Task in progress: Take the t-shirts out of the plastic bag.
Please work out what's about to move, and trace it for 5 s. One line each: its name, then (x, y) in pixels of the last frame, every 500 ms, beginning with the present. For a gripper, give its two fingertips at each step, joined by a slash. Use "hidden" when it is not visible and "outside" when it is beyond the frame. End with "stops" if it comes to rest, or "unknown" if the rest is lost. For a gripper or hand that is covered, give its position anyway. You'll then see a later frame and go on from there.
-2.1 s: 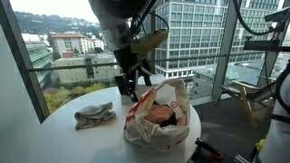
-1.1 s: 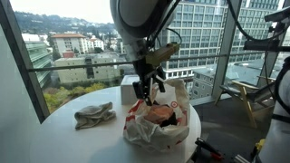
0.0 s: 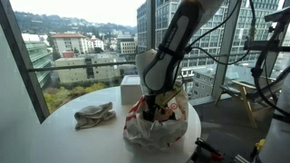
white and red plastic bag: (156, 120) (156, 121) (157, 121) (164, 121) (169, 121) (169, 120) (168, 119) (167, 117) (159, 115) (146, 115) (133, 116)
peach t-shirt: (160, 119) (160, 121) (161, 121) (165, 117) (168, 105) (161, 84) (154, 63) (141, 48) (104, 65) (72, 69) (53, 60)
black t-shirt: (165, 123) (165, 125) (165, 125) hidden hidden hidden hidden (157, 71) (128, 78) (101, 83) (87, 71)
gripper: (163, 116)/(153, 126) (163, 121)/(156, 131) (161, 126)/(158, 129) (165, 117)/(163, 119) (172, 92)/(170, 94) (171, 63)/(169, 65) (171, 42)/(169, 44) (153, 27)/(151, 29) (117, 50)/(114, 51) (90, 62)/(88, 62) (66, 28)/(63, 27)

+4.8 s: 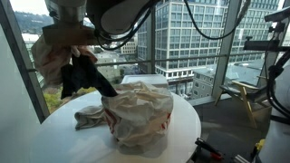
white and red plastic bag: (138, 115) (126, 117) (119, 118) (120, 118) stops
peach t-shirt: (53, 60) hidden hidden hidden (145, 29) (161, 76) (169, 99) (171, 106) stops
black t-shirt: (86, 79) (88, 58) (103, 45) (138, 45) (163, 62) (171, 99) (178, 111) (180, 114) stops
gripper: (74, 49)/(71, 49) outside outside outside (159, 21)/(157, 21) (174, 70)/(172, 70) (176, 97)/(174, 97) (178, 96)/(169, 98) (170, 75)/(154, 78) (152, 90)/(135, 92) (147, 98)/(130, 103)

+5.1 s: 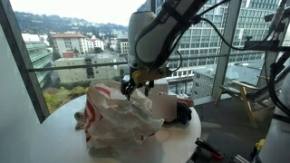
white and red plastic bag: (121, 118) (121, 118) (121, 118) (121, 120) (121, 120) (121, 120) (120, 122) stops
gripper: (145, 95)/(129, 100) (142, 91)/(126, 95) (136, 100)/(120, 104) (126, 112)/(108, 115) (127, 111)/(112, 116) (123, 114)/(108, 119) (120, 123)/(104, 130) (120, 129)/(105, 137) (117, 131)/(109, 135) (117, 128)/(116, 129) (120, 113)/(120, 113)

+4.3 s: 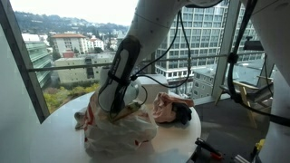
maroon t-shirt: hidden hidden hidden (123, 106) (129, 97) (136, 83) (152, 66) (167, 75) (174, 96) (176, 107) (177, 109)
gripper: (116, 131)/(114, 132) (119, 117)/(118, 118) (121, 105)/(120, 105) (120, 94)/(119, 95) (126, 83)/(125, 83) (136, 62)/(135, 62) (153, 42)/(153, 42) (171, 51)/(170, 51) (175, 80)/(174, 80) (173, 95)/(172, 95) (177, 89)/(166, 89)

